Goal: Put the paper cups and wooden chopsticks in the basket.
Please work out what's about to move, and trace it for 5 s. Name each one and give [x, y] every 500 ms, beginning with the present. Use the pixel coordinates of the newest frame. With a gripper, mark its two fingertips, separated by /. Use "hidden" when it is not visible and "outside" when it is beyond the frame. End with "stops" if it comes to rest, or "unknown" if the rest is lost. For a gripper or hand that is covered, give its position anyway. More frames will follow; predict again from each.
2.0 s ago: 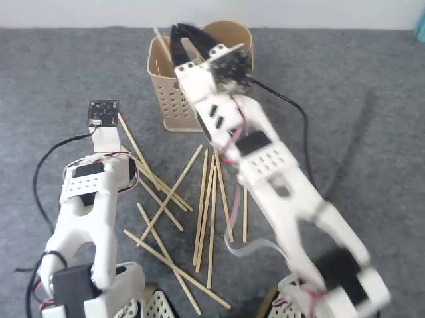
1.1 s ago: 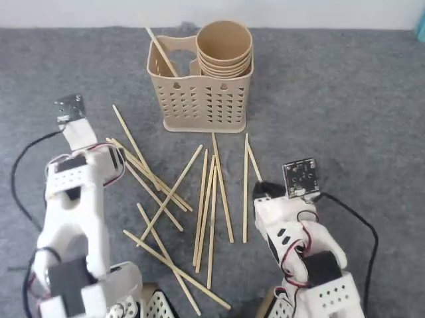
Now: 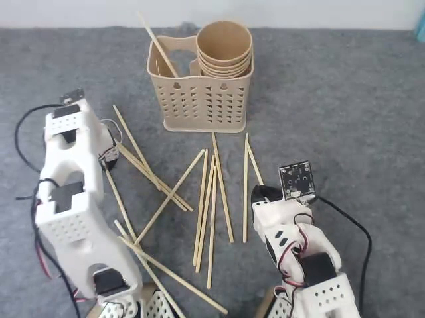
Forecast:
wooden chopstick: [120, 202] [105, 170] [90, 83] [100, 5] [144, 36] [166, 67] [171, 78] stops
left gripper: [104, 165]/[108, 163] [81, 126]/[86, 123] [54, 38]/[61, 34] [77, 0]/[86, 0] [116, 5]/[133, 4] [107, 44]/[125, 40] [68, 103]/[80, 98] [89, 143]/[99, 137] [92, 145]/[101, 138] stops
right gripper: [253, 188]/[258, 185] [253, 188]/[258, 185] [254, 187]/[259, 185] [258, 184]/[264, 181] [258, 183]/[264, 180] [260, 184]/[265, 181] [262, 185]/[268, 182] [261, 188]/[270, 185] [256, 179]/[271, 176] [249, 171]/[264, 168] [251, 170]/[264, 168]

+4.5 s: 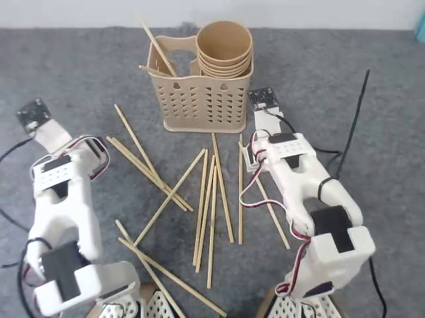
wooden chopstick: [264, 195] [264, 199] [264, 203] [264, 207] [264, 207] [264, 207] [264, 207] [264, 198] [264, 147] [230, 62] [196, 19]
wooden chopstick: [146, 174] [146, 174] [146, 174] [146, 174] [146, 174] [128, 185] [125, 191] [124, 194] [120, 191] stops
wooden chopstick: [152, 174] [152, 174] [152, 174] [152, 174] [152, 175] [135, 185] [132, 189] [134, 192] stops
wooden chopstick: [150, 270] [150, 270] [150, 270] [150, 270] [150, 270] [159, 268] stops
wooden chopstick: [173, 277] [173, 277] [173, 277] [173, 277] [173, 277] [180, 271] stops
left gripper: [92, 145]/[101, 138] [93, 145]/[104, 138] [95, 146]/[107, 137] [97, 146]/[110, 136] [102, 146]/[117, 136] [101, 145]/[110, 140] [101, 150]/[109, 145] [98, 156]/[105, 151] [88, 147]/[94, 142] [85, 143]/[91, 138] [84, 143]/[90, 138]
right gripper: [249, 171]/[264, 168] [251, 170]/[264, 168] [253, 170]/[263, 168] [256, 170]/[263, 168] [256, 170]/[262, 169] [256, 170]/[262, 169] [256, 170]/[262, 169] [258, 163]/[264, 162] [261, 107]/[268, 106] [229, 35]/[236, 35] [195, 0]/[202, 0]

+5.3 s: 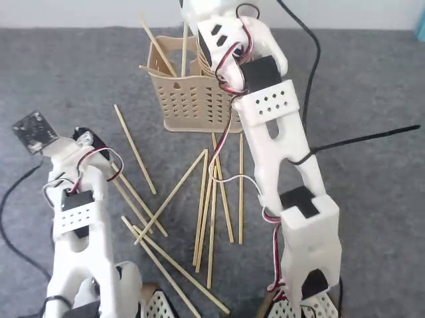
wooden chopstick: [185, 26] [198, 56] stops
wooden chopstick: [121, 191] [121, 191] [121, 191] [113, 180] [95, 153] [76, 126] [71, 128] [65, 130] [61, 131] stops
left gripper: [84, 143]/[90, 138] [84, 143]/[90, 138] [84, 143]/[90, 138] [78, 137]/[84, 131] [63, 120]/[71, 115] [48, 104]/[58, 99] [49, 67]/[60, 64] [50, 30]/[61, 28] [48, 14]/[60, 12] [37, 82]/[47, 73] [30, 127]/[39, 113]
right gripper: [184, 0]/[191, 0] [194, 0]/[217, 0] [249, 56]/[272, 55] [275, 105]/[296, 104] [257, 144]/[276, 141] [239, 182]/[256, 179] [239, 178]/[253, 175] [239, 173]/[250, 171] [239, 170]/[247, 169] [240, 174]/[247, 173] [241, 177]/[247, 176]

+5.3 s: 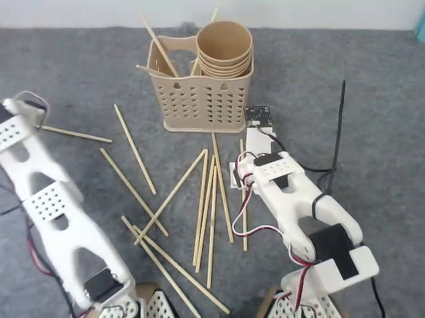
wooden chopstick: [244, 195] [244, 195] [244, 195] [245, 197] [244, 195] [243, 169] [225, 80] [190, 28] [175, 38] [174, 56] [171, 69]
wooden chopstick: [61, 131] [61, 134] [59, 144] [36, 141] hidden hidden [63, 164] [74, 158] [76, 154] stops
wooden chopstick: [134, 192] [134, 192] [131, 198] [128, 202] stops
left gripper: [30, 132]/[39, 117] [32, 135]/[38, 126] [34, 137]/[38, 131] [14, 126]/[15, 121] outside outside [42, 144]/[46, 139] [54, 142]/[58, 138] [54, 139]/[59, 134] stops
right gripper: [241, 177]/[247, 176] [241, 177]/[247, 176] [241, 177]/[247, 176] [242, 179]/[248, 178] [241, 178]/[248, 176] [240, 153]/[247, 152] [225, 53]/[235, 52] [185, 3]/[194, 3] [163, 2]/[172, 0] [165, 9]/[181, 4] [174, 16]/[197, 9]

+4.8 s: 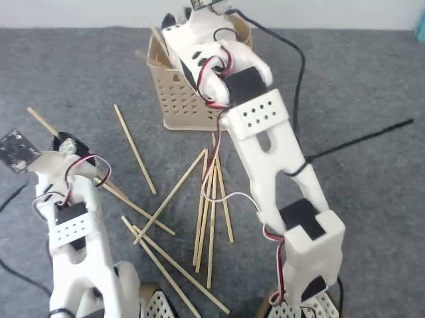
wooden chopstick: [174, 63] [165, 77] stops
wooden chopstick: [78, 153] [78, 153] [80, 157] [36, 106] [29, 40] [93, 2] [146, 12] [155, 38] [177, 54] [183, 56] [183, 56]
left gripper: [54, 137]/[59, 133] [54, 137]/[59, 133] [57, 140]/[62, 136] [21, 90]/[24, 85] [15, 28]/[19, 25] [68, 0]/[77, 0] [131, 0]/[144, 0] [136, 2]/[172, 1] [87, 28]/[106, 26] [79, 75]/[96, 68] [84, 126]/[105, 112]
right gripper: [168, 15]/[189, 8] [184, 19]/[208, 11] [262, 129]/[286, 125] [268, 193]/[286, 190] [266, 205]/[283, 201] [266, 206]/[282, 202] [266, 206]/[283, 202] [267, 206]/[284, 202] [268, 206]/[284, 202] [251, 199]/[268, 195] [231, 190]/[248, 186]

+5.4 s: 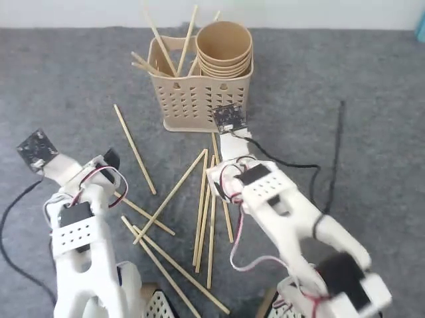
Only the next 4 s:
wooden chopstick: [128, 202] [128, 202] [128, 202] [128, 202] [122, 200] [112, 196] [104, 187] [101, 173] [101, 173]
wooden chopstick: [222, 187] [225, 193] [229, 190] [233, 180] [227, 142] [214, 84] [207, 50] hidden [199, 61]
wooden chopstick: [212, 227] [212, 233] [212, 239] [213, 245] stops
left gripper: [88, 166]/[112, 148] [88, 166]/[112, 148] [88, 171]/[110, 154] [88, 180]/[106, 165] [83, 176]/[96, 164] [74, 165]/[82, 157] [63, 155]/[68, 150] [52, 150]/[57, 145] [52, 150]/[57, 145]
right gripper: [215, 183]/[232, 178] [216, 178]/[226, 175] [220, 171]/[227, 169] [227, 162]/[234, 161] [223, 122]/[231, 120] [212, 60]/[221, 58] [191, 15]/[206, 14] [164, 0]/[189, 0] [179, 0]/[205, 0]

